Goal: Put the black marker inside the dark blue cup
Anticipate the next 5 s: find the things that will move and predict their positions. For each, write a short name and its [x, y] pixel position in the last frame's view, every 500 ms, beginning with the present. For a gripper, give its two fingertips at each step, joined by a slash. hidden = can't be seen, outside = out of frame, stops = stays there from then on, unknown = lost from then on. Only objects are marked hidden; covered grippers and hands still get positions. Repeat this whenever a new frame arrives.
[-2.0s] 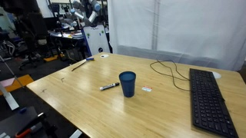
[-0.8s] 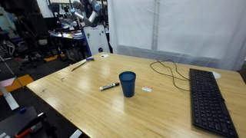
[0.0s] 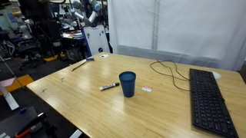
gripper: [59, 52]/[47, 51] [62, 52]/[52, 50] [64, 58]/[56, 54] [72, 63]/[68, 57] [77, 62]/[73, 55] [79, 63]/[75, 57] [79, 63]/[75, 57] [82, 66]/[81, 60] [88, 68]/[88, 62] [92, 68]/[91, 62] [93, 71]/[91, 65]

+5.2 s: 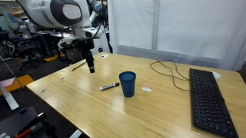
black and white marker: [110, 87] [110, 87] [110, 87] [110, 87] [110, 87] [110, 87] [110, 87] [105, 83] [107, 73] [112, 67] [116, 64]
gripper: [93, 72]/[91, 66] [94, 73]/[92, 67] [103, 83]/[100, 76] [106, 86]/[101, 79] [109, 89]/[105, 81] [109, 91]/[106, 85] [109, 89]/[108, 87] [104, 86]/[103, 84] [106, 75]/[106, 74] [111, 70]/[110, 68] [116, 66]/[115, 65]

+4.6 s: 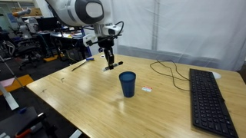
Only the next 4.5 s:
black and white marker: [113, 66] [117, 63] [120, 62] [128, 58] [135, 56] [137, 58] [134, 64] [133, 69] [131, 77] [130, 85]
gripper: [112, 69]/[111, 68] [118, 65]/[117, 64] [119, 64]/[118, 63] [121, 65]/[120, 63] [137, 56]/[136, 55] [135, 61]/[134, 60] [133, 66]/[132, 65] [131, 74]/[130, 72] [131, 76]/[130, 72] [130, 77]/[127, 70]

